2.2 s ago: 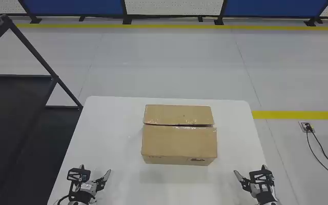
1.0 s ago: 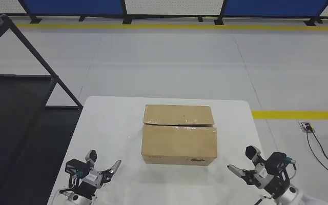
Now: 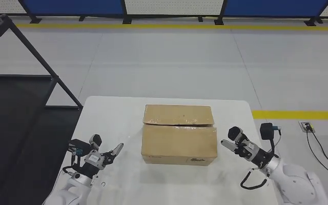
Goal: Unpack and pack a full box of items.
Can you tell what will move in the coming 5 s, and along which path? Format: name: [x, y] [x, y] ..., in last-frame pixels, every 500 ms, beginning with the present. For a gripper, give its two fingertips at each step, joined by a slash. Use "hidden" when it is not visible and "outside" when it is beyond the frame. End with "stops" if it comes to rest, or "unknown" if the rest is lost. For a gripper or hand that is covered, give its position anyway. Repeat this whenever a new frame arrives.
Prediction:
robot's left gripper: [96, 135]/[124, 145] [96, 134]/[123, 143] [98, 135]/[125, 145] [115, 140]/[139, 159] [124, 145]/[147, 166] stops
robot's right gripper: [222, 144]/[231, 130] [215, 135]/[221, 128] [227, 152]/[217, 134] [215, 194]/[210, 164] [220, 171]/[216, 152] [219, 153]/[215, 143] [212, 122]/[209, 128] [206, 100]/[208, 107] [202, 98]/[206, 104] [191, 83]/[204, 92] [182, 81]/[199, 89]

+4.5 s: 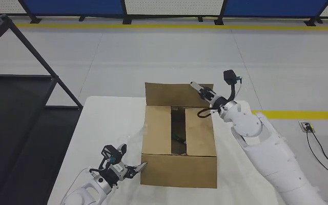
robot's left gripper: [124, 144]/[147, 164] [124, 144]/[147, 164] [123, 144]/[147, 164] [124, 144]/[147, 164] [123, 143]/[146, 163] [101, 137]/[127, 151] [99, 138]/[126, 151] [100, 137]/[126, 151] [97, 138]/[123, 151] [96, 139]/[122, 151] [89, 137]/[116, 147]
robot's right gripper: [191, 83]/[204, 92] [182, 81]/[199, 89] [183, 82]/[200, 90] [191, 88]/[202, 100] [184, 91]/[192, 97] [165, 113]/[178, 114] [163, 117]/[176, 121] [162, 109]/[169, 117] [147, 103]/[155, 109] [141, 107]/[150, 111] [121, 109]/[135, 113]

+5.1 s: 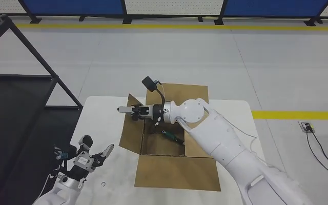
robot's left gripper: [86, 136]/[114, 146] [92, 134]/[117, 146] [92, 136]/[118, 144] [89, 138]/[115, 145] [85, 140]/[111, 146] [79, 139]/[105, 145] [76, 139]/[102, 144] [69, 142]/[95, 146] [74, 144]/[99, 149] [74, 144]/[99, 149] [75, 139]/[101, 147]
robot's right gripper: [119, 109]/[133, 113] [116, 110]/[130, 114] [123, 101]/[132, 105] [127, 99]/[136, 103] [127, 100]/[136, 103] [129, 100]/[138, 104] [121, 108]/[134, 112] [111, 114]/[131, 117] [110, 114]/[130, 117] [113, 109]/[133, 113] [120, 99]/[136, 102]

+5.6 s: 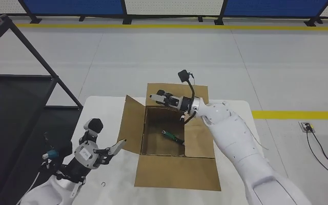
robot's left gripper: [96, 119]/[126, 142] [149, 120]/[176, 145] [154, 123]/[180, 145] [173, 133]/[194, 139] [176, 138]/[196, 139] [186, 135]/[202, 131] [192, 127]/[209, 127] [212, 122]/[233, 124] [221, 126]/[244, 126] [223, 122]/[244, 122] [184, 113]/[198, 118]
robot's right gripper: [151, 97]/[157, 96] [201, 113]/[204, 108] [206, 111]/[213, 110] [231, 129]/[227, 122] [230, 131]/[226, 123] [233, 138]/[226, 129] [240, 152]/[225, 135] [251, 159]/[232, 140] [260, 169]/[237, 146] [245, 155]/[237, 141] [238, 139]/[236, 133]

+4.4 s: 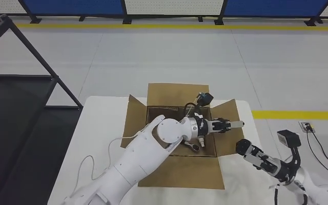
robot's left gripper: [223, 124]/[244, 123] [196, 114]/[213, 118] [133, 117]/[139, 127] [95, 133]/[94, 145] [89, 138]/[83, 153] [66, 154]/[50, 171] [68, 157]/[52, 176] [62, 154]/[41, 170] [64, 157]/[41, 176] [64, 152]/[38, 169] [61, 151]/[28, 168]
robot's right gripper: [246, 159]/[238, 143] [237, 140]/[235, 133] [238, 138]/[239, 136] [230, 138]/[233, 141] [228, 134]/[231, 135] [176, 137]/[194, 124] [170, 128]/[188, 119] [157, 141]/[177, 121] [166, 140]/[187, 122] [170, 145]/[187, 124] [176, 147]/[190, 125]

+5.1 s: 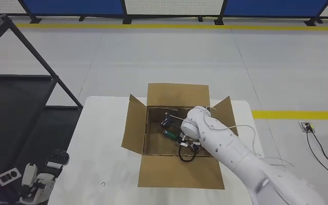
green-handled ratchet wrench: [181, 141] [182, 141] [182, 141] [182, 138] [182, 131] [185, 127] [189, 120] [231, 112] [251, 131] [252, 145] [248, 152]
robot's left gripper: [62, 150]/[29, 167] [62, 148]/[30, 164] [60, 149]/[27, 165] [57, 149]/[23, 165] [62, 148]/[28, 164] [69, 147]/[37, 162] [68, 148]/[37, 163] [74, 147]/[48, 158] [82, 144]/[58, 152] stops
robot's right gripper: [176, 147]/[189, 127] [177, 148]/[186, 133] [179, 145]/[183, 139] [180, 141]/[181, 139] [175, 130]/[176, 128] [183, 129]/[185, 126] [184, 126]/[186, 124] [226, 110]/[229, 109] [255, 131]/[257, 131] [248, 151]/[250, 151] [246, 153]/[248, 153]

